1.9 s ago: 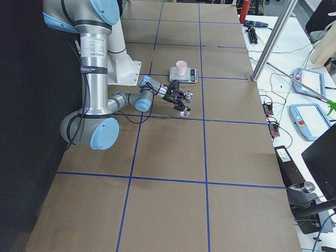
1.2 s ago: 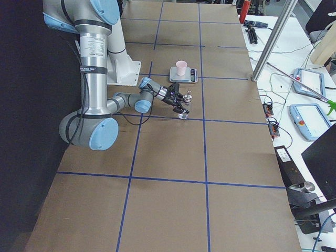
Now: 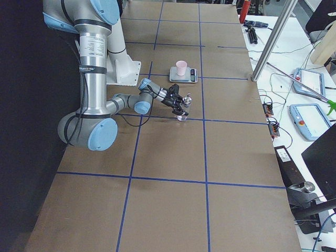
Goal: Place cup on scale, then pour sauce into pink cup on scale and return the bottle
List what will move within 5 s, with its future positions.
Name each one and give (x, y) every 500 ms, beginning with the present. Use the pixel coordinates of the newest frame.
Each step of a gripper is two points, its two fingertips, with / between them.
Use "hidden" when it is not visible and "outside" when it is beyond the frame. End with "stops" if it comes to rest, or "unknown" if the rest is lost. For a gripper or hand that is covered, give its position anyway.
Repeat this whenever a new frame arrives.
robot's right gripper: (189, 108)/(188, 115) (189, 108)/(188, 115) (189, 108)/(188, 115) (188, 107)/(188, 115) (188, 106)/(187, 116) (183, 107)/(183, 117) (175, 108)/(174, 118) (165, 111)/(165, 121) (161, 110)/(161, 119) (164, 109)/(164, 117) (171, 115)/(174, 124)

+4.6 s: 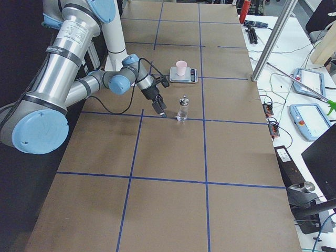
robot's right gripper: (165, 109)/(165, 117) (172, 118)/(176, 127) (176, 146)/(183, 161) (172, 156)/(177, 174) (176, 156)/(181, 174) (178, 159)/(182, 178) (184, 153)/(186, 172) (187, 153)/(189, 171) (193, 158)/(194, 177) stops

